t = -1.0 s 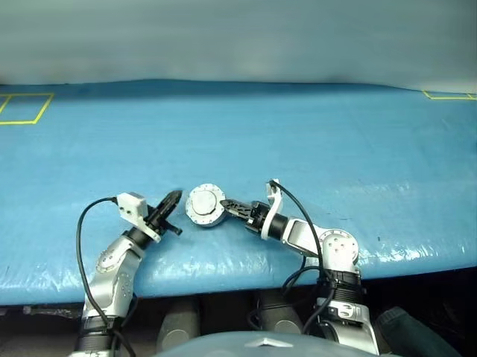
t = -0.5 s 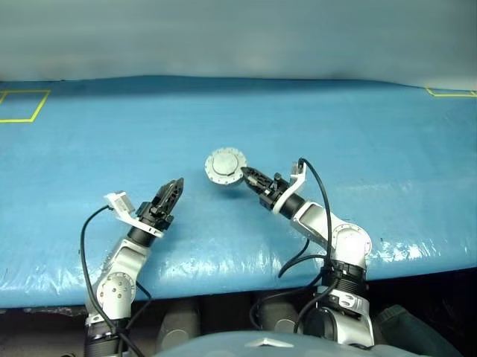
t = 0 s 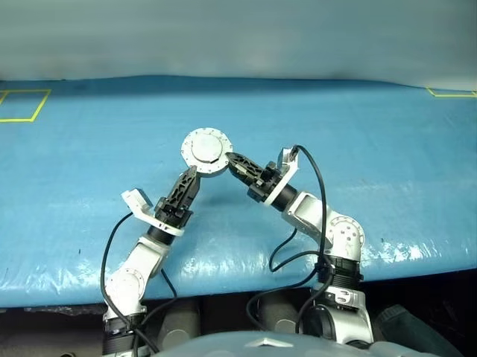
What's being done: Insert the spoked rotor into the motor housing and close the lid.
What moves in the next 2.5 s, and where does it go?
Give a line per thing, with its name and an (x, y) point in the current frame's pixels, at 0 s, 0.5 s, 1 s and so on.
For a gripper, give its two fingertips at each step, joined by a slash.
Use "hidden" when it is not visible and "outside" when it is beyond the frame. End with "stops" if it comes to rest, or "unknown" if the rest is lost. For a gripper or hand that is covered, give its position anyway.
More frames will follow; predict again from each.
round silver motor housing: (206, 152) (193, 170) (192, 169) (162, 174) (133, 180) (110, 184)
left gripper: (195, 166)/(198, 177) (195, 158)/(193, 173) (199, 161)/(197, 171) (164, 165)/(165, 176) (128, 169)/(132, 182) (83, 179)/(97, 198)
right gripper: (226, 153)/(227, 162) (213, 170)/(217, 178) (212, 170)/(215, 177) (214, 170)/(218, 177) (217, 170)/(221, 177) (218, 173)/(222, 180)

